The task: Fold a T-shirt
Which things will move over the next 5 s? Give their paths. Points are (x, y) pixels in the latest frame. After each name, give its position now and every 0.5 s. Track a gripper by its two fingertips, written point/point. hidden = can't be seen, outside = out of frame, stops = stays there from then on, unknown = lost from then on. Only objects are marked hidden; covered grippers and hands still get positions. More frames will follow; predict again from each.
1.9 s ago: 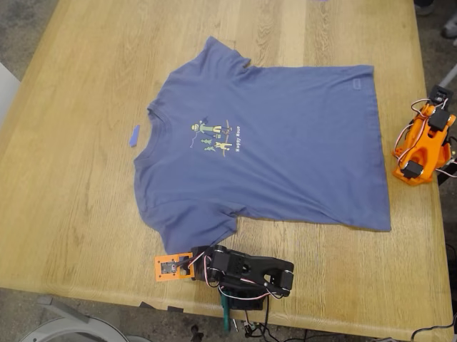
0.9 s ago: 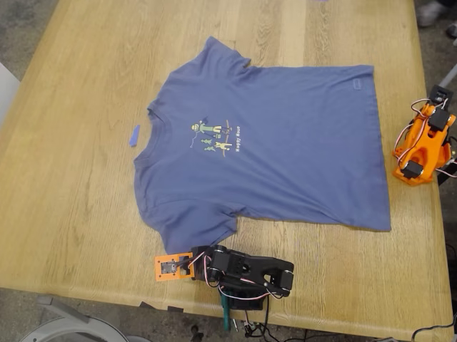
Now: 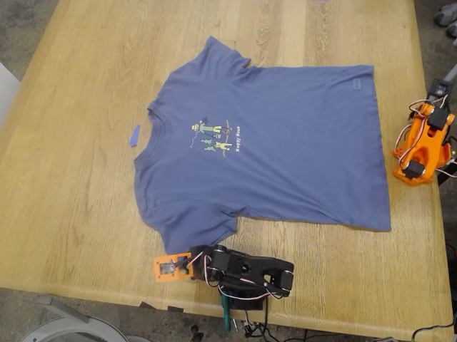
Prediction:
left gripper: (181, 271)/(183, 266) (161, 270)/(173, 249) (163, 256)/(181, 229) (163, 234)/(186, 207) (152, 204)/(176, 183) (141, 202)/(166, 180) (131, 190)/(156, 171) (130, 186)/(152, 168) (131, 185)/(151, 168) (133, 183)/(150, 168) (136, 181)/(150, 169)
right gripper: (422, 105)/(426, 103) (412, 81)/(419, 78) (381, 77)/(407, 69) (370, 114)/(381, 93) (338, 148)/(336, 126) (304, 149)/(301, 130) (292, 155)/(289, 136) (287, 158)/(284, 140) (289, 158)/(286, 140) (284, 159)/(283, 143) (276, 162)/(276, 146)

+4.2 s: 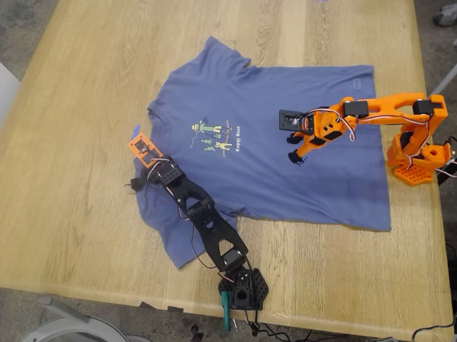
left gripper: (131, 185)/(151, 168) (134, 182)/(150, 168) (137, 180)/(150, 169) (141, 177)/(149, 169) (145, 173)/(149, 170) (146, 173)/(149, 170) (146, 173)/(150, 170) (146, 172)/(150, 170) (146, 172)/(150, 170) (148, 170)/(151, 168) (164, 163)/(168, 161)
right gripper: (290, 157)/(288, 140) (282, 160)/(281, 144) (273, 163)/(273, 147) (268, 170)/(269, 154) (271, 174)/(273, 158) (270, 173)/(273, 157) (267, 175)/(271, 161) (262, 183)/(269, 166) (264, 189)/(269, 172) (267, 184)/(269, 177) (269, 180)/(269, 175)

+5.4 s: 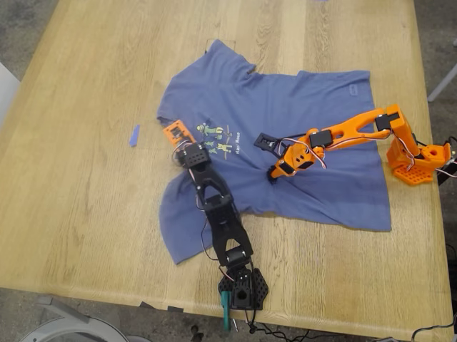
blue T-shirt: (268, 148) (279, 141) (283, 136) (288, 130) (291, 125) (293, 120) stops
left gripper: (179, 157)/(184, 155) (210, 139)/(214, 138) (231, 130)/(235, 129) (254, 125)/(258, 124) (285, 129)/(289, 129) (320, 139)/(324, 141) (328, 148)/(332, 150) (331, 150)/(335, 152) (332, 151)/(346, 162) (333, 151)/(354, 169) (331, 149)/(356, 172)
right gripper: (270, 177)/(270, 173) (281, 160)/(280, 157) (276, 144)/(275, 140) (277, 117)/(276, 113) (275, 99)/(274, 95) (271, 88)/(271, 85) (270, 88)/(269, 84) (271, 88)/(270, 84) (272, 87)/(272, 83) stops

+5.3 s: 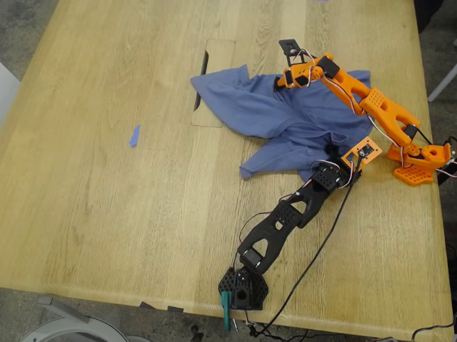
blue T-shirt: (291, 118) (291, 118) (290, 117) (286, 112) (279, 104) (283, 97) (291, 90) (303, 89) (323, 98) (342, 107) (358, 120)
left gripper: (330, 148)/(358, 175) (333, 147)/(347, 161) (332, 147)/(338, 152) (321, 137)/(324, 140) (296, 117)/(300, 119) (284, 97)/(288, 100) (276, 78)/(280, 81) (277, 73)/(282, 76) (293, 89)/(299, 92) (309, 104)/(316, 108) (327, 123)/(333, 128)
right gripper: (276, 86)/(275, 83) (276, 86)/(275, 83) (277, 85)/(276, 82) (282, 78)/(281, 74) (288, 64)/(288, 59) (296, 46)/(297, 42) (304, 27)/(306, 23) (322, 17)/(325, 13) (356, 20)/(358, 15) (389, 23)/(391, 18) (410, 33)/(413, 28)

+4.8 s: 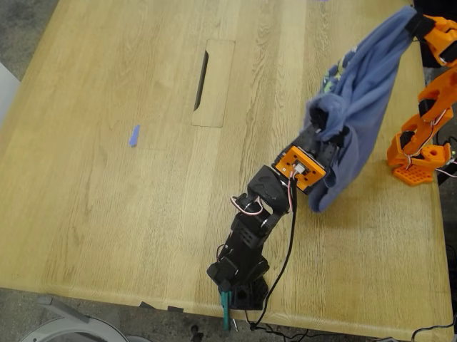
blue T-shirt: (354, 112) (365, 133) (349, 146) (336, 164) (323, 170) (311, 169) (301, 160) (286, 149) (279, 141) stops
left gripper: (319, 113)/(326, 118) (338, 138)/(344, 143) (321, 164)/(326, 168) (300, 179)/(305, 182) (276, 177)/(281, 178) (252, 166)/(257, 167) (234, 149)/(239, 149) (220, 138)/(225, 137) (212, 135)/(217, 134) (214, 135)/(218, 135) (218, 128)/(223, 128)
right gripper: (408, 24)/(411, 19) (413, 46)/(415, 41) (400, 70)/(401, 65) (380, 100)/(380, 95) (351, 114)/(351, 110) (315, 113)/(315, 108) (292, 98)/(293, 93) (275, 85)/(278, 81) (267, 78)/(269, 74) (266, 77)/(268, 73) (266, 69)/(268, 66)

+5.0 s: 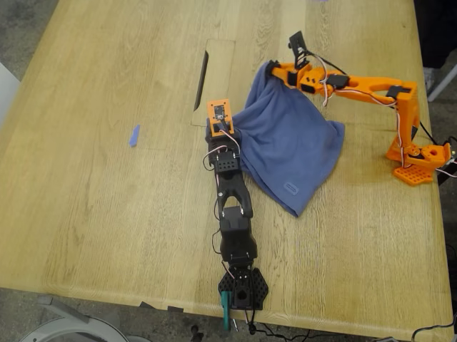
blue T-shirt: (279, 138) (285, 143) (292, 148) (298, 154) (305, 160) (311, 166) (314, 170) (313, 170) (313, 172) (313, 175) (313, 179)
left gripper: (218, 128)/(223, 128) (236, 133)/(241, 133) (257, 150)/(263, 151) (277, 169)/(282, 171) (296, 187)/(300, 190) (315, 204)/(318, 209) (321, 212)/(325, 216) (315, 209)/(322, 215) (291, 201)/(326, 224) (278, 204)/(329, 227) (276, 191)/(329, 216)
right gripper: (266, 69)/(268, 66) (289, 79)/(289, 75) (311, 95)/(309, 91) (327, 109)/(325, 105) (342, 121)/(340, 118) (357, 134)/(355, 131) (364, 141)/(361, 138) (365, 142)/(362, 138) (366, 151)/(363, 145) (365, 150)/(362, 144) (353, 144)/(350, 139)

